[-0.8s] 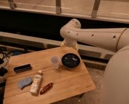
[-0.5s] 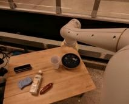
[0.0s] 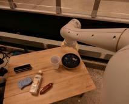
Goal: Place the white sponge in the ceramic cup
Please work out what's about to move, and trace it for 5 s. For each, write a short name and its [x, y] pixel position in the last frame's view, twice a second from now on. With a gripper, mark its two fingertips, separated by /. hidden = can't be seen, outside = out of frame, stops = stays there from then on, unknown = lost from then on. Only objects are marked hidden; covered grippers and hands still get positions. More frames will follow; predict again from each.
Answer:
robot gripper: [61, 50]/[77, 51] [59, 51]/[76, 52] [58, 52]/[75, 53] [56, 53]/[73, 54] [55, 54]/[72, 55] [53, 55]/[71, 55] [52, 56]/[69, 56] [50, 57]/[68, 57] [48, 58]/[67, 58] [47, 59]/[65, 59] [43, 61]/[62, 60]

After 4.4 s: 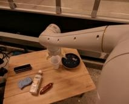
robot gripper: [47, 59]/[66, 58] [44, 61]/[62, 60] [41, 63]/[59, 61] [38, 65]/[56, 62] [35, 67]/[52, 64] [32, 68]/[49, 65] [28, 70]/[46, 66] [25, 72]/[42, 68] [22, 74]/[39, 69] [19, 76]/[36, 70] [17, 78]/[33, 72]

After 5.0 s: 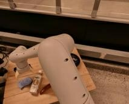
blue-grey wavy sponge: [25, 83] [25, 83] [24, 83] [24, 83] [24, 84] [23, 84] [23, 84] [23, 84] [22, 84] stops
robot gripper: [17, 78]/[33, 72] [17, 78]/[32, 72] [17, 79]/[32, 73] [17, 79]/[32, 74] [17, 79]/[31, 75] [18, 80]/[31, 75] [18, 80]/[30, 76] [18, 81]/[30, 77] [18, 81]/[29, 78] [19, 82]/[29, 78] [19, 82]/[28, 79]

